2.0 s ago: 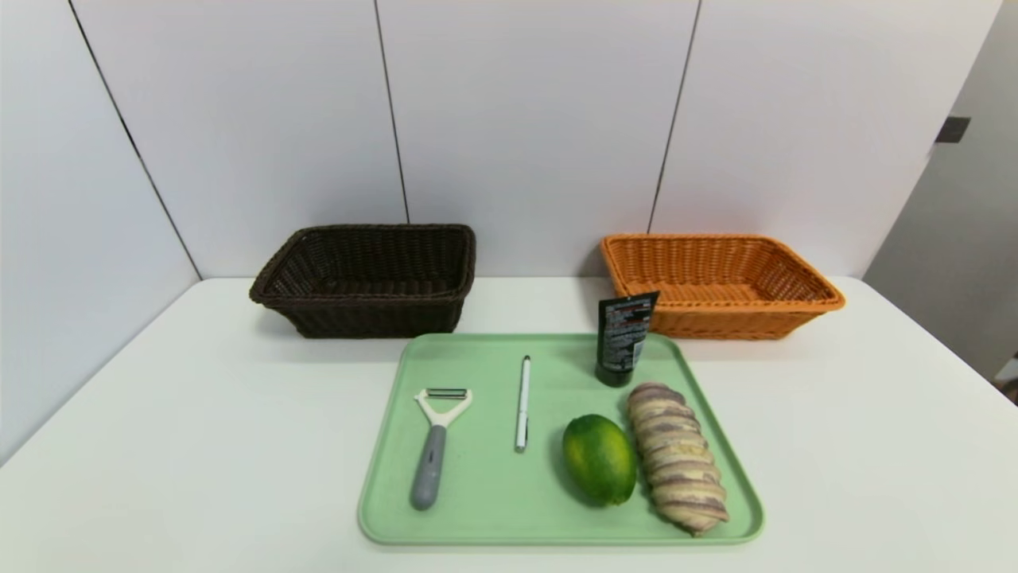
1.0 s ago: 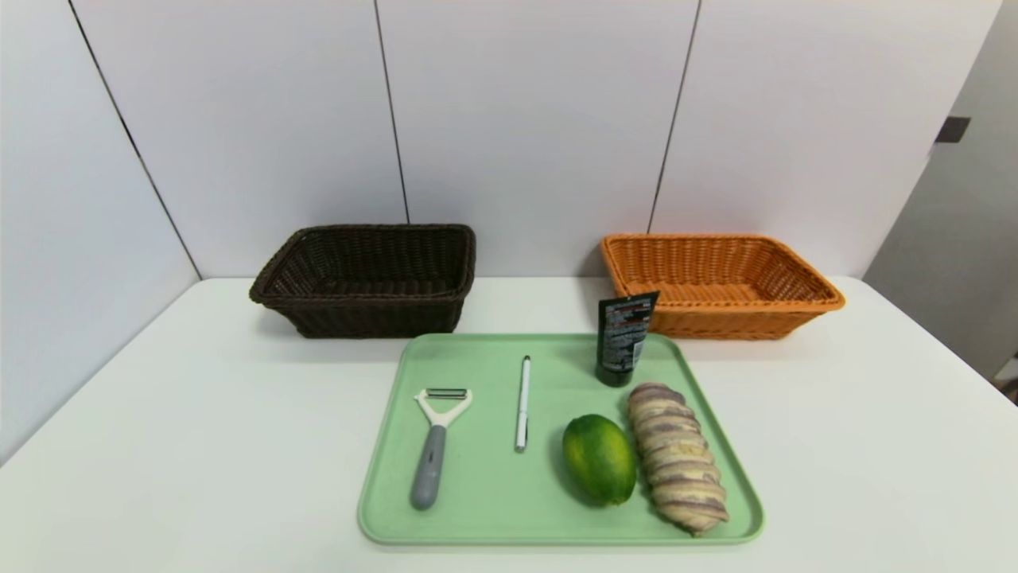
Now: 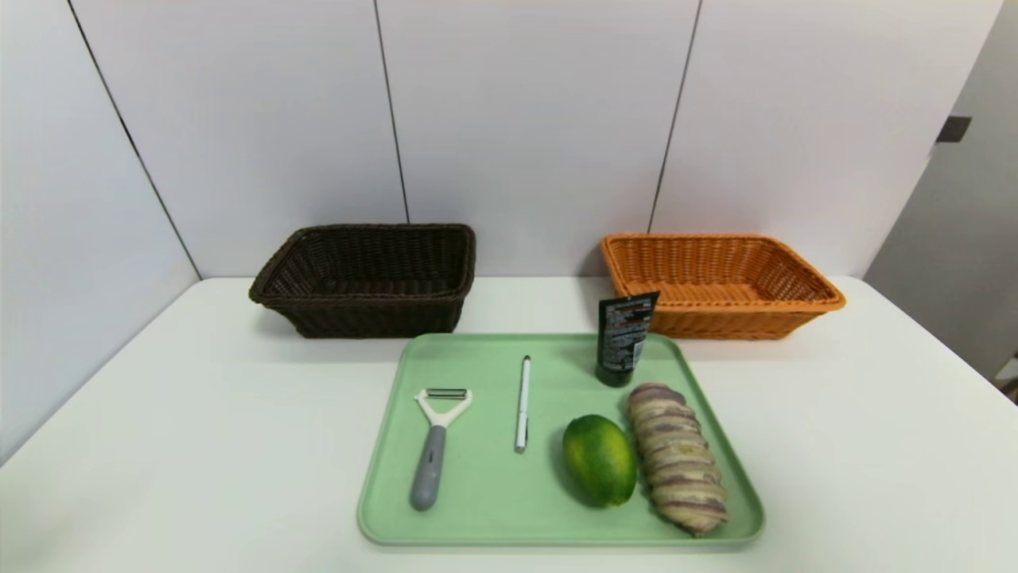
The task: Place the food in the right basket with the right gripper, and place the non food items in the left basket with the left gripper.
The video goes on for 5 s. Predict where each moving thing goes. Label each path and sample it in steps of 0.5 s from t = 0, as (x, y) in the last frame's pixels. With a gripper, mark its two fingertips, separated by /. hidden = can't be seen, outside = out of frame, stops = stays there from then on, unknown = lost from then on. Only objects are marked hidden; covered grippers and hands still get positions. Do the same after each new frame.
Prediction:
green lime: (600, 460) (600, 460) (600, 460) (600, 460) (600, 460) (600, 460) (600, 460) (600, 460) (597, 461) (588, 462) (573, 396)
robot's left gripper: outside outside/(111, 294) (45, 334)/(156, 324) (48, 370)/(159, 360) (40, 373)/(152, 363) (34, 373)/(147, 363) (32, 383)/(144, 373) (29, 389)/(142, 380) (27, 395)/(140, 387) (23, 391)/(135, 383) (11, 387)/(125, 382)
robot's right gripper: outside (789, 217)/(855, 226) (679, 349)/(772, 333) (594, 429)/(693, 389) (561, 458)/(656, 422) (549, 481)/(641, 446) (552, 481)/(640, 449) (542, 477)/(627, 447) (546, 477)/(628, 449) (564, 472)/(614, 455) (531, 425)/(583, 410)

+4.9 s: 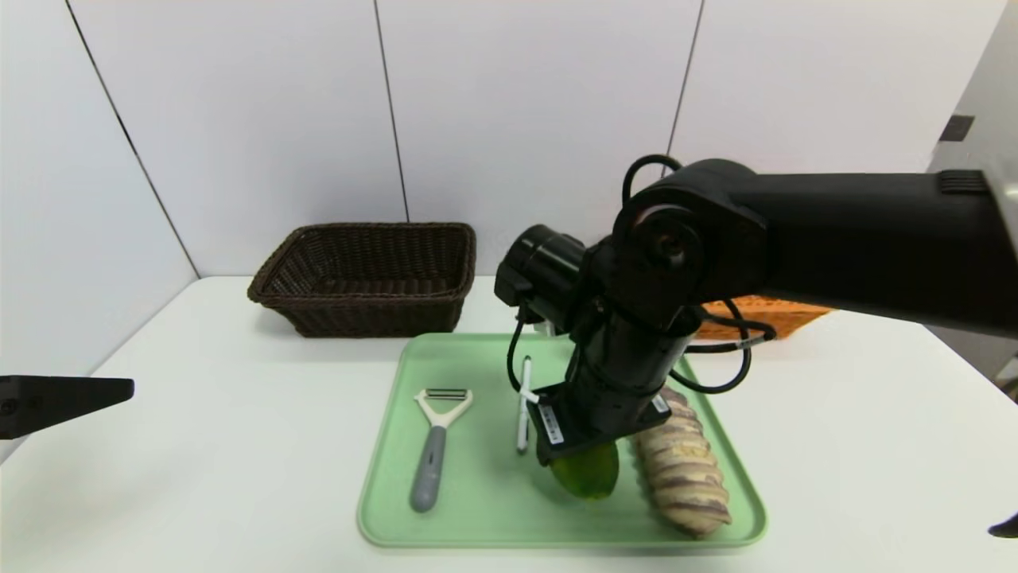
green lime: (581, 450) (564, 255) (695, 174) (712, 220) (700, 245) (692, 261) (671, 276) stops
robot's left gripper: (14, 388)/(128, 381) (21, 387)/(131, 383) (24, 372)/(132, 362) (22, 376)/(130, 366) (20, 377)/(128, 367) (17, 383)/(126, 373) (19, 375)/(127, 365) (25, 358)/(127, 349) (24, 378)/(127, 370) (13, 397)/(116, 391) (10, 402)/(113, 397)
robot's right gripper: (551, 458)/(602, 440) (535, 237)/(586, 239) (671, 168)/(712, 181) (696, 212)/(730, 225) (688, 238)/(720, 250) (682, 247)/(720, 261) (681, 249)/(733, 264) (693, 224)/(755, 245) (714, 286)/(803, 309) (737, 438)/(843, 448) (689, 457)/(789, 456)

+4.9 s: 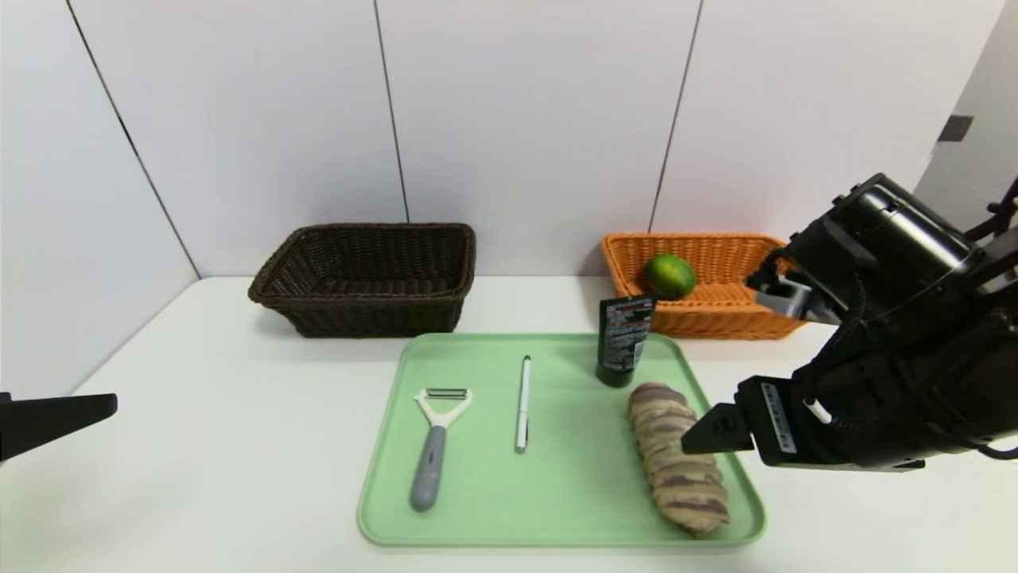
striped bread roll: (678, 457) (678, 457) (677, 457) (675, 457) (675, 455) (680, 445) (719, 376) (776, 189) (764, 191) (744, 222) (734, 247)
robot's left gripper: (10, 401)/(113, 396) (3, 406)/(106, 403) (2, 413)/(105, 410) (3, 414)/(106, 412) outside/(102, 414) outside/(101, 414) (2, 415)/(104, 413) (5, 421)/(108, 420) (3, 423)/(106, 421) stops
robot's right gripper: (693, 451)/(793, 452) (647, 436)/(740, 433) (624, 438)/(709, 435) (624, 443)/(709, 440) (650, 447)/(684, 446) (667, 431)/(675, 431) (704, 359)/(712, 360) (769, 174)/(775, 178) (765, 178)/(767, 184) (746, 219)/(748, 225) (740, 237)/(742, 242)

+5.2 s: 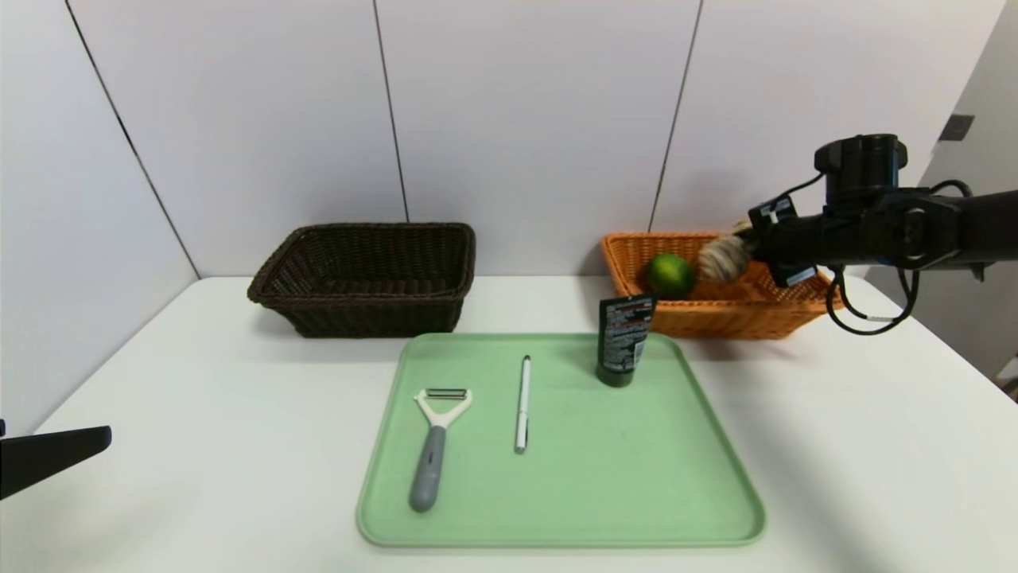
striped bread roll: (733, 253) (733, 268) (717, 270) stops
robot's left gripper: (3, 428)/(106, 427) (3, 428)/(106, 427) outside/(103, 426) outside/(100, 429) (24, 419)/(87, 435) (71, 386)/(97, 423) (71, 427)/(129, 463) (165, 409)/(236, 451) (242, 395)/(333, 429) (322, 414)/(424, 427) (372, 417)/(467, 432)
robot's right gripper: (739, 239)/(744, 250) (734, 225)/(750, 265) (736, 203)/(760, 255) (753, 181)/(791, 240) (768, 156)/(826, 212) (803, 111)/(879, 160) (827, 203)/(924, 217) (905, 350)/(1001, 331) (956, 409)/outside (988, 452)/outside (971, 445)/outside

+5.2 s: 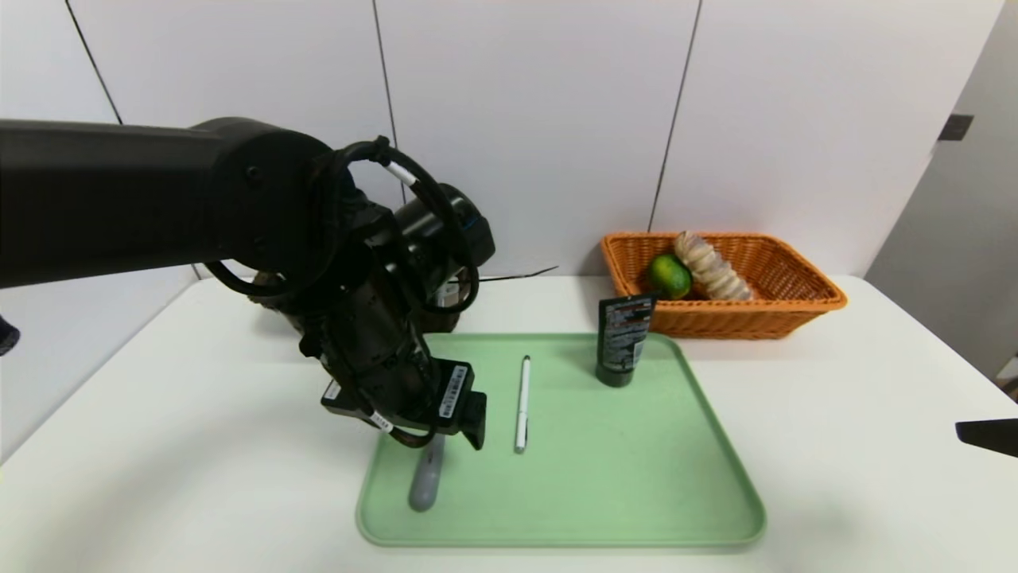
gray-handled peeler: (436, 444) (436, 444) (436, 444) (436, 444) (436, 444) (436, 444) (436, 444) (438, 448) (446, 450) (454, 380) (424, 254)
robot's left gripper: (383, 420)/(475, 437) (394, 437)/(482, 457) (414, 432)/(498, 451) (409, 439)/(493, 459) (405, 443)/(488, 462) (405, 445)/(487, 464) (406, 447)/(486, 465) (433, 454)/(458, 459) (438, 454)/(449, 456) (469, 411)/(483, 412) (403, 235)/(416, 232)
robot's right gripper: (967, 435)/outside (942, 413)/outside (945, 420)/outside (947, 424)/outside (950, 429)/outside (952, 430)/outside (951, 430)/outside (951, 431)/outside (954, 431)/outside (962, 437)/outside (962, 437)/outside

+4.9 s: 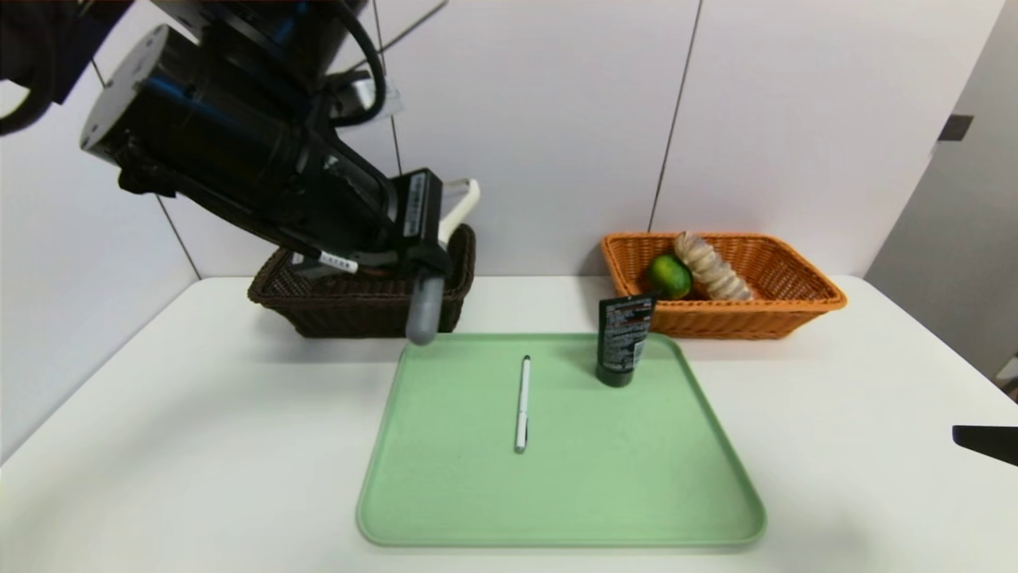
gray-handled peeler: (437, 258) (386, 243) (334, 228) (336, 255) (339, 269) (342, 277) (343, 278) (344, 279) (344, 279) hidden hidden
robot's left gripper: (434, 276)/(447, 274) (335, 212)/(346, 208) (329, 235)/(339, 232) (335, 265)/(344, 263) (334, 281)/(342, 278) (320, 286)/(349, 277) (327, 247)/(380, 231) (412, 214)/(467, 194) (460, 228)/(524, 239) (467, 245)/(536, 259) (508, 251)/(581, 267)
robot's right gripper: (962, 439)/outside (954, 410)/outside (960, 419)/outside (959, 409)/outside (961, 414)/outside (964, 416)/outside (967, 430)/outside (968, 431)/outside (966, 432)/outside (964, 434)/outside (962, 448)/outside

